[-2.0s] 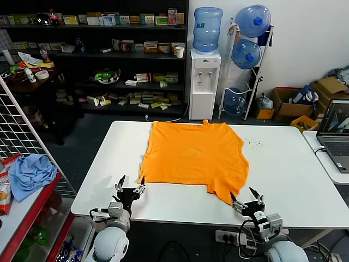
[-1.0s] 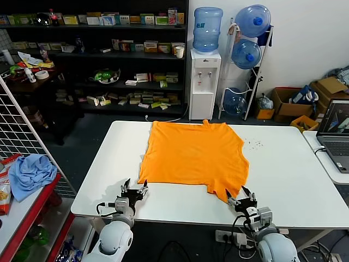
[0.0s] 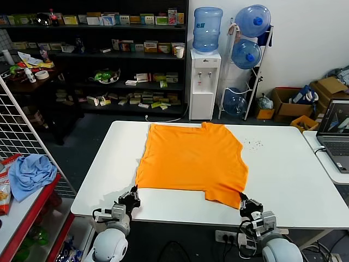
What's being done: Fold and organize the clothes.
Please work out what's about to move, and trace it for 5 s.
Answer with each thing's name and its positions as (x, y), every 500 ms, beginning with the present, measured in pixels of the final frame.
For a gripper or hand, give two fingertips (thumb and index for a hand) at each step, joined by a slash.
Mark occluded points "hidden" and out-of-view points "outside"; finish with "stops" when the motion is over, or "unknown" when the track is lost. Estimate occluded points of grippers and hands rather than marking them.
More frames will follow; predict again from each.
orange T-shirt: (194, 161) (193, 175) (194, 170) (195, 165) (195, 163) (195, 163) (194, 166) (194, 170) (194, 174) (193, 180) (193, 185)
robot's left gripper: (135, 185)/(136, 185) (126, 194)/(128, 195) (132, 190)/(133, 191) (136, 178)/(137, 178) (137, 166)/(138, 167) (129, 171)/(141, 173) (127, 180)/(144, 182) (132, 184)/(138, 184) (132, 190)/(133, 190) (129, 207)/(130, 208) (120, 204)/(133, 207)
robot's right gripper: (244, 195)/(243, 195) (252, 206)/(250, 207) (250, 187)/(248, 187) (248, 171)/(246, 172) (247, 168)/(243, 169) (258, 177)/(243, 182) (257, 185)/(243, 189) (253, 192)/(250, 192) (257, 199)/(255, 199) (258, 212)/(256, 212) (265, 198)/(252, 202)

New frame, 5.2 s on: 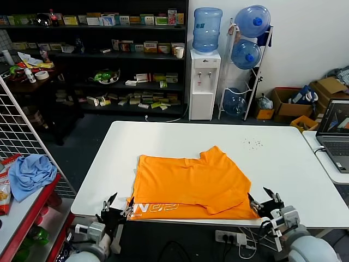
orange T-shirt: (193, 188) (193, 188) (193, 188) (193, 188) (192, 188) (190, 188) (187, 189) (188, 197) stops
robot's left gripper: (117, 194)/(135, 198) (125, 165)/(144, 169) (130, 153)/(147, 155) (128, 154)/(144, 156) (130, 158)/(142, 159) (133, 158)/(135, 159) (130, 155)/(131, 155) (130, 176)/(131, 176) (129, 193)/(132, 194) (121, 194)/(136, 195) (122, 198)/(140, 199)
robot's right gripper: (266, 185)/(247, 190) (261, 157)/(242, 161) (247, 149)/(230, 153) (232, 155)/(217, 158) (225, 156)/(219, 158) (224, 156)/(223, 156) (233, 160)/(232, 160) (240, 184)/(238, 185) (241, 200)/(237, 202) (246, 201)/(230, 207) (248, 202)/(228, 210)

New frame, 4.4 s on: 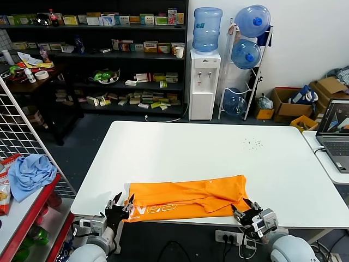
orange T-shirt: (188, 200) (188, 200) (188, 200) (186, 199) (162, 192) (152, 189) (159, 189) (166, 190) (172, 191) stops
robot's left gripper: (121, 193)/(135, 195) (121, 198)/(141, 199) (128, 199)/(137, 199) (132, 199)/(133, 199) (108, 184)/(109, 184) (98, 170)/(100, 170) (144, 174)/(145, 175) (180, 182)/(182, 182) (191, 179)/(200, 180) (160, 177)/(179, 178) (136, 187)/(154, 188)
robot's right gripper: (245, 201)/(231, 207) (248, 202)/(228, 210) (246, 202)/(227, 211) (246, 203)/(226, 211) (247, 198)/(227, 207) (253, 187)/(232, 194) (262, 184)/(240, 189) (266, 185)/(244, 189) (264, 183)/(242, 188) (262, 183)/(240, 188) (262, 186)/(240, 192)

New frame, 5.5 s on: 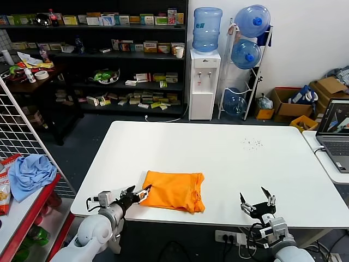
orange T-shirt: (172, 191) (172, 191) (174, 191) (168, 191) (147, 187) (89, 172) (55, 162) (77, 168) (95, 173) (127, 174) (162, 175)
passer-by's hand: outside outside outside outside (219, 92)/(221, 94) (126, 95)/(129, 97) (41, 97)/(44, 99) outside outside outside outside
robot's left gripper: (135, 188)/(152, 187) (138, 188)/(154, 187) (144, 192)/(156, 192) (149, 193)/(152, 193) (129, 186)/(130, 186) (68, 167)/(70, 167) (33, 149)/(35, 150) (64, 158)/(66, 158) (107, 166)/(109, 166) (148, 169)/(150, 169) (182, 172)/(184, 172)
robot's right gripper: (263, 189)/(241, 194) (262, 189)/(241, 195) (261, 188)/(240, 194) (261, 189)/(239, 195) (257, 187)/(236, 193) (254, 181)/(233, 186) (253, 180)/(232, 185) (256, 182)/(234, 188) (258, 183)/(237, 189) (263, 184)/(241, 190) (268, 184)/(246, 189)

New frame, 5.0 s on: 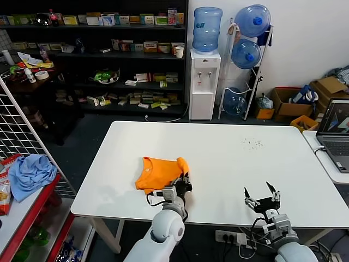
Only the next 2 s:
orange T-shirt: (162, 175) (169, 176) (173, 176) stops
robot's left gripper: (182, 172)/(184, 172) (195, 165)/(208, 165) (148, 165)/(169, 168) (122, 168)/(143, 173) (119, 169)/(140, 175)
robot's right gripper: (268, 184)/(246, 189) (270, 179)/(248, 184) (265, 175)/(243, 179) (266, 175)/(244, 178) (271, 172)/(248, 174)

